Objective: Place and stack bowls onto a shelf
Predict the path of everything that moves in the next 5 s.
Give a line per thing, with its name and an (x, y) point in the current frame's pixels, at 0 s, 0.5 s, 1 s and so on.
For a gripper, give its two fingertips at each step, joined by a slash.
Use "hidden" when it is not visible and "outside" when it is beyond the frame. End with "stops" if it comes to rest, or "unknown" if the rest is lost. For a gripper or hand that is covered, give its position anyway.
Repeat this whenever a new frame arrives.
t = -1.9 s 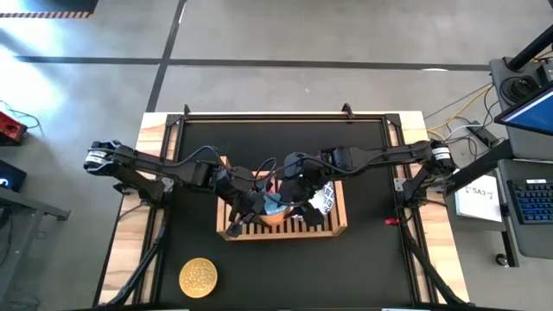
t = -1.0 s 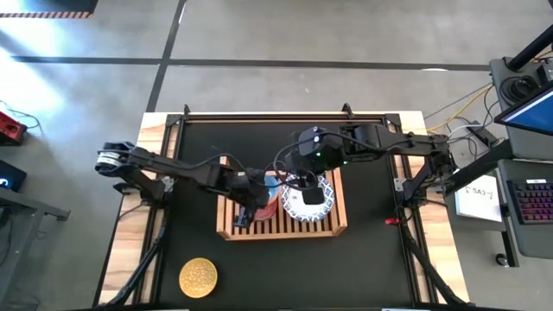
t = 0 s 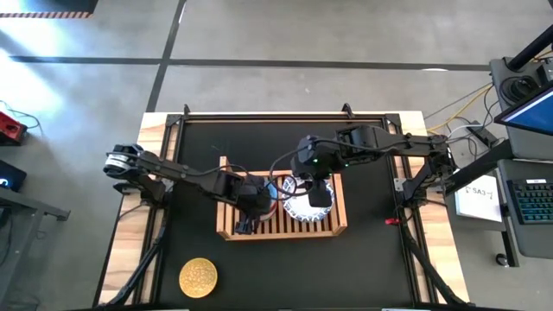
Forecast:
yellow patterned bowl: (198, 277) (198, 277) (198, 277) (198, 277) (198, 277) (198, 277) (198, 277) (198, 277) (198, 277) (201, 280) (223, 250)
left gripper: (254, 194)/(244, 205) (250, 198)/(240, 209) (247, 201)/(236, 214) (234, 212)/(222, 225) (212, 237)/(196, 249) (202, 266)/(185, 277) (201, 277)/(185, 290) (198, 280)/(188, 289) (194, 282)/(190, 288) (197, 287)/(193, 292) (218, 258)/(214, 263)
right gripper: (302, 177)/(310, 181) (314, 181)/(320, 188) (326, 184)/(329, 194) (333, 191)/(335, 202) (332, 199)/(335, 209) (339, 197)/(342, 206) (347, 194)/(349, 202) stops

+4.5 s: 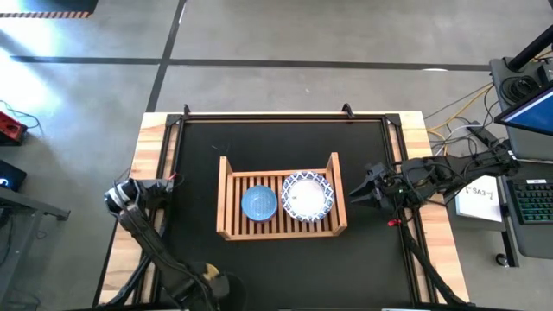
yellow patterned bowl: (201, 280) (223, 250) (244, 219) (261, 196) stops
left gripper: (197, 287)/(193, 292) (218, 258)/(214, 263) (238, 229)/(235, 234) (255, 206)/(251, 211) (253, 206)/(250, 211) (252, 206)/(248, 212) (252, 204)/(246, 212) (252, 201)/(243, 213) (245, 195)/(236, 210) (229, 184)/(222, 200) (212, 172)/(209, 191)

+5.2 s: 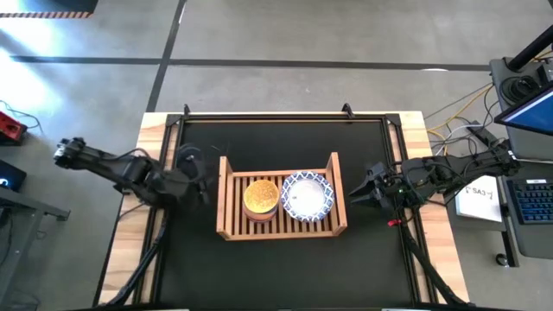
left gripper: (206, 168)/(204, 187) (208, 162)/(209, 176) (210, 157)/(213, 167) stops
right gripper: (348, 194)/(350, 202) (348, 194)/(350, 202) (348, 194)/(350, 202) (348, 194)/(350, 202) (348, 194)/(350, 202) (348, 195)/(350, 202) (351, 191)/(353, 199) (357, 170)/(357, 181) (355, 171)/(355, 181) (357, 170)/(357, 181) (367, 162)/(365, 172)

